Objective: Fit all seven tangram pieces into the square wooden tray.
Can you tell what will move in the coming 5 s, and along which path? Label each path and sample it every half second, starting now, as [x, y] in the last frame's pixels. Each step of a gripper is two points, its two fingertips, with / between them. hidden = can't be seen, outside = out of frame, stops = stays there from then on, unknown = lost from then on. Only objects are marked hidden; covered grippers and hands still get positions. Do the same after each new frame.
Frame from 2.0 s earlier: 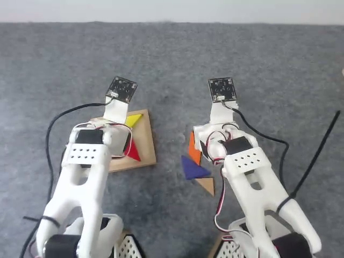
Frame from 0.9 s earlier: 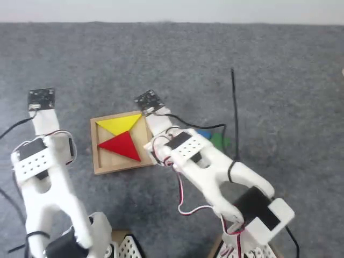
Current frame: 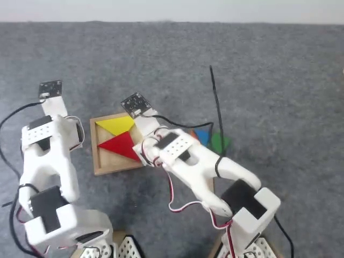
square wooden tray: [122, 141] [122, 141] [122, 141] [122, 141] [132, 141] [149, 141] [154, 143] stops
large yellow triangle: [120, 125] [120, 125] [120, 125] [120, 125] [131, 124] [149, 125] [154, 126] stops
large red triangle: [122, 146] [122, 146] [122, 146] [122, 146] [132, 145] [149, 146] [154, 148] [154, 148] [152, 149] [149, 150] [145, 152]
right gripper: [150, 151]/[155, 147] [147, 146]/[152, 142] [144, 140]/[149, 137] [142, 138]/[147, 135] [152, 138]/[157, 136] [171, 140]/[175, 139] [177, 136]/[182, 135] [181, 140]/[186, 138] [176, 159]/[181, 156] [167, 161]/[172, 158] [158, 163]/[163, 159]

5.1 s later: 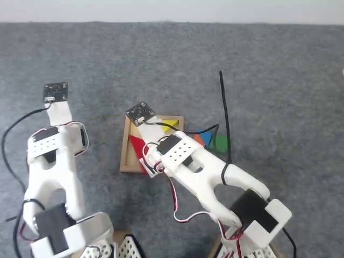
large red triangle: [144, 152] [138, 148] [135, 144] stops
left gripper: [68, 144]/[74, 144] [68, 145]/[73, 144] [68, 145]/[74, 145] [78, 144]/[84, 144] [94, 142]/[100, 142] [121, 140]/[126, 141] [128, 145]/[133, 147] [125, 146]/[131, 148] [122, 146]/[127, 148] [125, 153]/[131, 154] [125, 150]/[131, 152]
right gripper: [156, 163]/[161, 160] [148, 163]/[153, 159] [141, 163]/[146, 160] [156, 161]/[161, 158] [184, 157]/[189, 155] [186, 158]/[191, 155] [186, 157]/[191, 155] [188, 157]/[193, 155] [190, 156]/[196, 154] [186, 159]/[191, 157] [189, 155]/[194, 153]

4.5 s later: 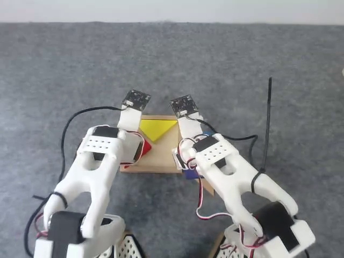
left gripper: [125, 153]/[131, 154] [125, 150]/[131, 152] [119, 152]/[125, 153] [110, 156]/[116, 157] [110, 156]/[116, 157] [111, 157]/[117, 158] stops
right gripper: [186, 159]/[191, 157] [189, 155]/[194, 153] [192, 153]/[197, 152] [198, 163]/[203, 160] [211, 175]/[217, 170] [208, 185]/[215, 176] [205, 190]/[212, 179] stops

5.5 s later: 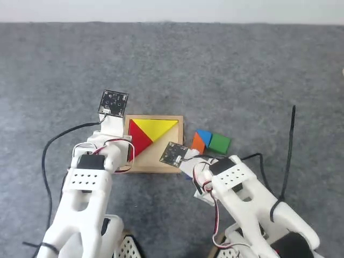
small tan triangle: hidden hidden hidden hidden hidden hidden hidden [150, 157] [147, 159] [143, 161] [137, 164]
left gripper: [113, 158]/[119, 159] [113, 158]/[119, 159] [113, 158]/[119, 159] [113, 158]/[119, 159] [108, 158]/[114, 159] [79, 160]/[85, 159] stops
right gripper: [205, 189]/[211, 178] [205, 188]/[210, 178] [205, 188]/[210, 178] [207, 190]/[212, 181] [188, 177]/[191, 168] [159, 160]/[158, 150] [154, 160]/[153, 150] [161, 162]/[166, 152] [156, 161]/[160, 153] [151, 160]/[154, 154] [150, 160]/[153, 154]

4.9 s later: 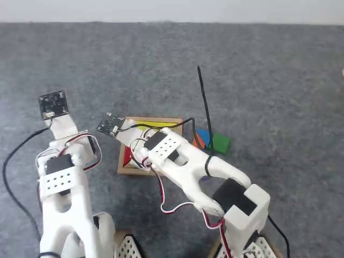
small tan triangle: [137, 164] [137, 164] [137, 164] [137, 164] [137, 164] [137, 164] [135, 163] [129, 160] stops
purple triangle: [194, 170] [194, 170] [194, 170] [194, 170] hidden hidden hidden hidden [183, 164] [184, 166] [184, 167]
right gripper: [145, 162]/[148, 156] [169, 152]/[174, 147] [194, 160]/[198, 155] [195, 171]/[202, 163] [187, 180]/[197, 165] [185, 180]/[197, 164] [183, 179]/[194, 163] [188, 180]/[197, 167] [195, 182]/[204, 171] [194, 181]/[205, 169] [191, 178]/[200, 164]

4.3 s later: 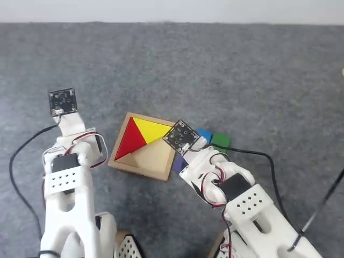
purple triangle: [184, 166] [184, 167] [185, 167] [185, 168] [185, 168] [187, 170] [191, 181] [198, 188] stops
right gripper: [196, 183]/[207, 171] [192, 180]/[202, 166] [188, 176]/[197, 162] [185, 173]/[192, 157] [189, 176]/[193, 161] [182, 166]/[190, 157] [189, 171]/[194, 163] [193, 177]/[200, 170] [195, 180]/[206, 177] [190, 181]/[205, 180] [184, 182]/[202, 181]

